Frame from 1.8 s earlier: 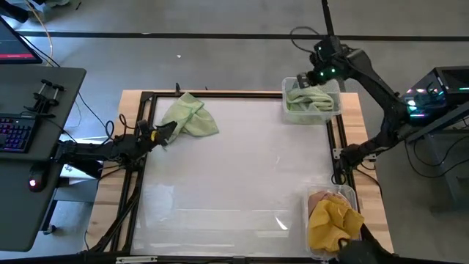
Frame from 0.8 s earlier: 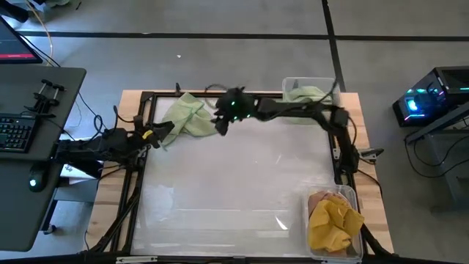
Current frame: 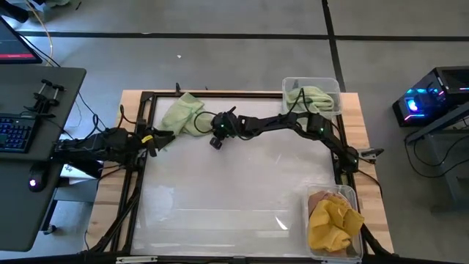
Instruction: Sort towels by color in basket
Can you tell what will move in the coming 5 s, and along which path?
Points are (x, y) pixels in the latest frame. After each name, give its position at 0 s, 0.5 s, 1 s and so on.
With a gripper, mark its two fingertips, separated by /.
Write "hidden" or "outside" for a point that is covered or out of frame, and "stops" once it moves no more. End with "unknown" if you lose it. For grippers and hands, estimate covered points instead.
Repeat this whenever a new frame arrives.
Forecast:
light green towel: (188, 118) (225, 114) (261, 110) (243, 130) (236, 144) (236, 147) (234, 150) (233, 152) (243, 124) (281, 93) (304, 88)
left gripper: (175, 137)/(174, 132) (175, 135)/(172, 129) (174, 132)/(171, 126) (174, 131)/(171, 126) (174, 131)/(171, 125) (174, 131)/(171, 125) (174, 132)/(171, 126) (174, 132)/(171, 126) (174, 131)/(170, 125) stops
right gripper: (208, 131)/(212, 120) (229, 107)/(232, 100) (250, 82)/(251, 80) (248, 100)/(249, 98) (241, 126)/(243, 124) (237, 139)/(244, 137) (232, 143)/(243, 141) (229, 150)/(235, 147) (238, 124)/(240, 122) (278, 87)/(281, 85) (303, 81)/(305, 80)

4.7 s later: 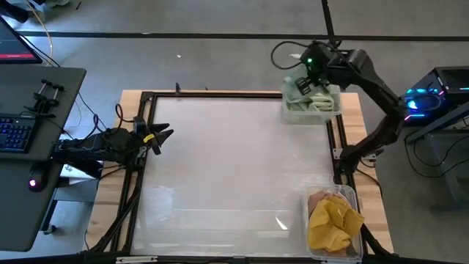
light green towel: (303, 85) (305, 90) (308, 96) stops
left gripper: (174, 131)/(170, 124) (172, 127)/(168, 122) (171, 124)/(166, 119) (170, 122)/(165, 118) (169, 121)/(164, 117) (169, 120)/(163, 116) (169, 120)/(163, 116) (169, 120)/(163, 116) (169, 122)/(164, 117) (171, 124)/(166, 120) (171, 125)/(167, 121)
right gripper: (302, 75)/(304, 73) (303, 85)/(306, 84) (305, 96)/(307, 95) (306, 95)/(311, 92) (306, 96)/(313, 92) (307, 100)/(312, 97) (310, 98)/(314, 94) (312, 96)/(315, 92) (311, 112)/(314, 111) (308, 139)/(311, 143) (301, 151)/(303, 155)

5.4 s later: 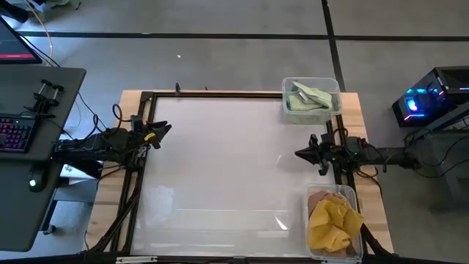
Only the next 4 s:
left gripper: (171, 125)/(167, 121) (176, 136)/(173, 132) (181, 147)/(179, 143) (185, 158)/(185, 153) (185, 162)/(186, 159) stops

